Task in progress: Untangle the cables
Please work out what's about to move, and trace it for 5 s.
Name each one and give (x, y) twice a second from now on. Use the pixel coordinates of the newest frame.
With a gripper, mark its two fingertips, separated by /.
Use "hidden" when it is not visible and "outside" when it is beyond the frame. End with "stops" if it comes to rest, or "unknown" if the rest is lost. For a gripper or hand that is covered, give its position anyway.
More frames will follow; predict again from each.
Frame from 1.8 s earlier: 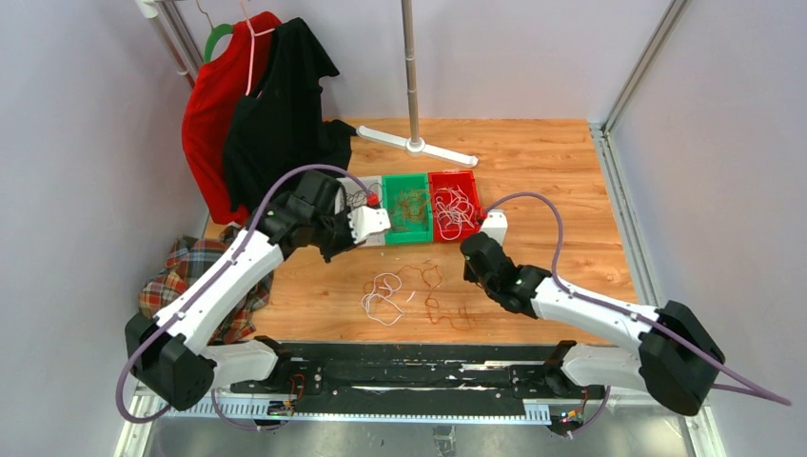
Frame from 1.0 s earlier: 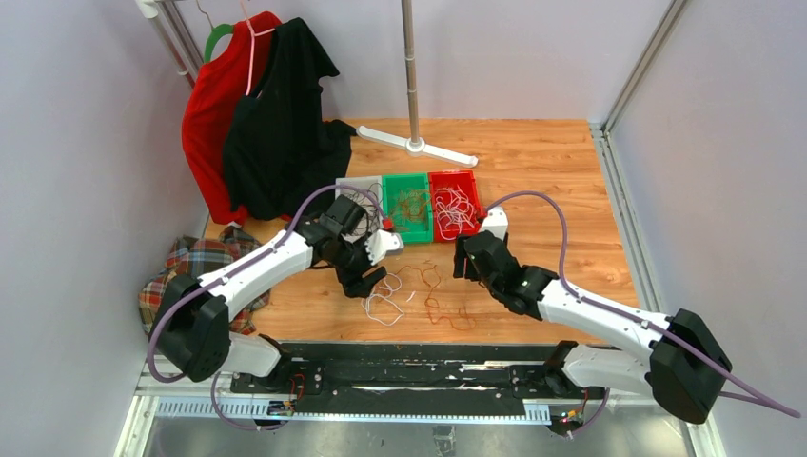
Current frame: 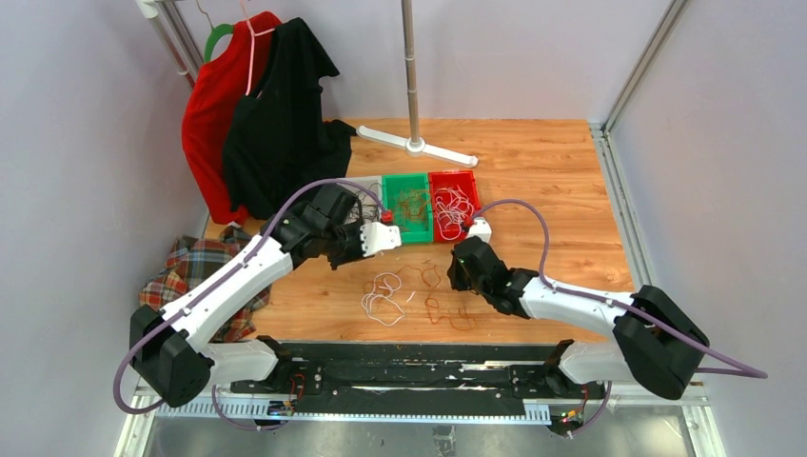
white cable: (383, 298) (383, 298) (383, 298) (383, 298) (384, 298) (385, 299) (386, 298) (387, 289) (401, 259) (378, 234) (338, 169)
thin orange cable: (426, 294) (426, 294) (426, 294) (426, 294) (427, 295) (429, 297) (431, 297) (443, 299) (450, 300) (454, 295) (465, 294)
robot's left gripper: (357, 254)/(357, 254) (359, 252)/(361, 263) (364, 278)/(370, 302) (365, 275)/(365, 275) (372, 277)/(373, 283) (373, 292)/(373, 315) (374, 293)/(374, 296) (368, 279)/(368, 279) (357, 229)/(357, 229) (303, 187)/(303, 187) (265, 122)/(265, 122)
robot's right gripper: (448, 272)/(450, 272) (452, 269)/(454, 269) (448, 267)/(463, 266) (437, 268)/(454, 266) (426, 270)/(446, 265) (415, 287)/(436, 280) (419, 283)/(430, 280) (457, 281)/(458, 281) (497, 279)/(497, 279) (510, 280)/(510, 280) (514, 277)/(515, 277)

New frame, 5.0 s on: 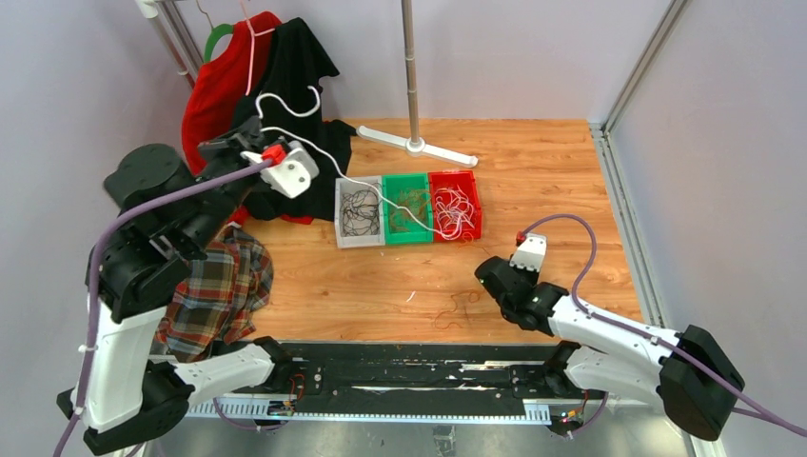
white cable: (334, 162) (229, 132) (309, 146) (391, 160) (445, 173) (452, 183) (458, 192) (459, 203) (456, 212) stops
thin orange cable: (467, 294) (479, 288) (478, 286) (477, 285) (477, 284) (477, 284) (477, 284) (477, 284) (477, 284) (476, 275) (469, 237)
robot's left gripper: (259, 119)/(259, 119) (205, 106)/(205, 106) (307, 121)/(307, 121) (425, 127)/(425, 127) (455, 105)/(455, 105) (457, 82)/(457, 82) (467, 119)/(467, 120) (455, 160)/(455, 160) (450, 202)/(450, 202) (440, 180)/(447, 213) (357, 139)/(378, 173)
robot's right gripper: (515, 277)/(516, 277) (525, 274)/(526, 274) (507, 272)/(507, 272) (508, 275)/(509, 276) (510, 275)/(511, 275) (512, 275)/(513, 275) (518, 272)/(519, 272) (519, 272)/(520, 272) (520, 274)/(521, 275) (508, 264)/(508, 264) (476, 202)/(477, 202)

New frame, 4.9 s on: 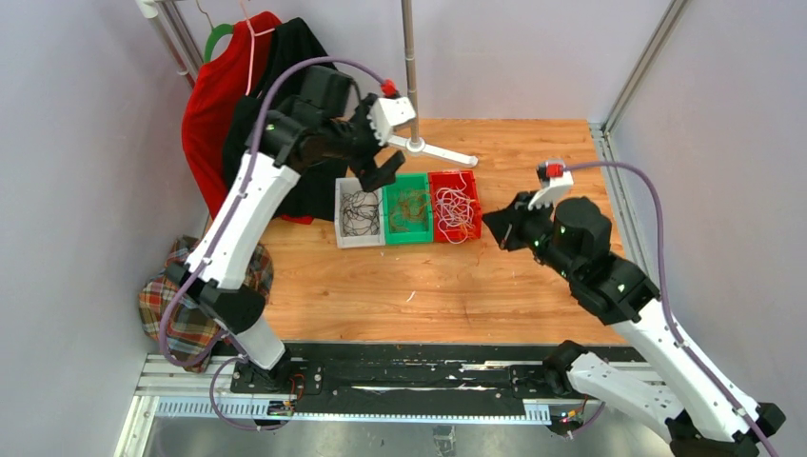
thin orange cable: (475, 247) (436, 185) (411, 186) (407, 205) stops
robot's left gripper: (379, 142)/(395, 179) (294, 162)/(324, 183) (291, 183)/(319, 205) (276, 188)/(306, 209) (272, 195)/(302, 215) (265, 193)/(298, 212) (280, 235)/(312, 249) (290, 224)/(322, 232) (285, 214)/(318, 220) stops
robot's right gripper: (482, 216)/(483, 216) (451, 145)/(452, 145) (420, 139)/(420, 139) (409, 179)/(409, 179) (407, 218)/(409, 216) (405, 191)/(428, 178) (534, 207)/(562, 214) (563, 240)/(588, 250) (541, 235)/(569, 238) stops

